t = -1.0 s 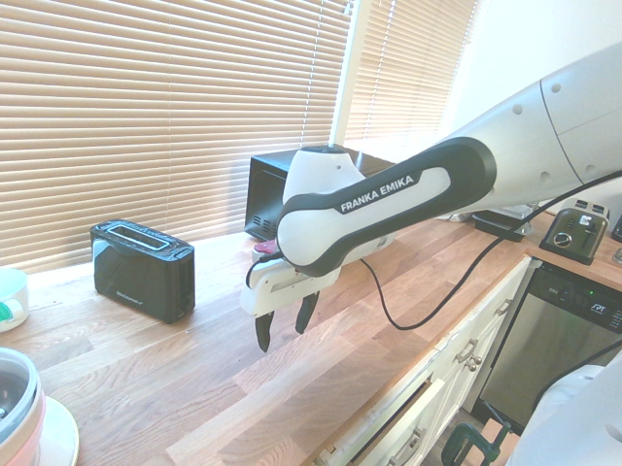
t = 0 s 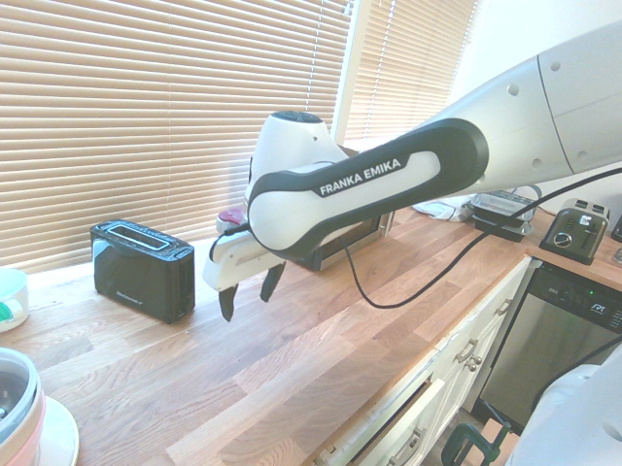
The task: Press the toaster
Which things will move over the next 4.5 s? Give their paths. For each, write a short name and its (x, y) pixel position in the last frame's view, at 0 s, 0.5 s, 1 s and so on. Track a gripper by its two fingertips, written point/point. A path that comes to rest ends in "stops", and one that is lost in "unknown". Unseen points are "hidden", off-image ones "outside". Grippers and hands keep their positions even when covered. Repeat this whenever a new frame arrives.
robot gripper: (228, 321)/(264, 301) (189, 288)/(228, 268) (150, 254)/(191, 235) (161, 241)/(203, 226) (163, 241)/(199, 227) (173, 236)/(195, 229) (189, 243)/(195, 241) (191, 252)/(194, 251) (187, 261)/(190, 259) (184, 275)/(188, 273)

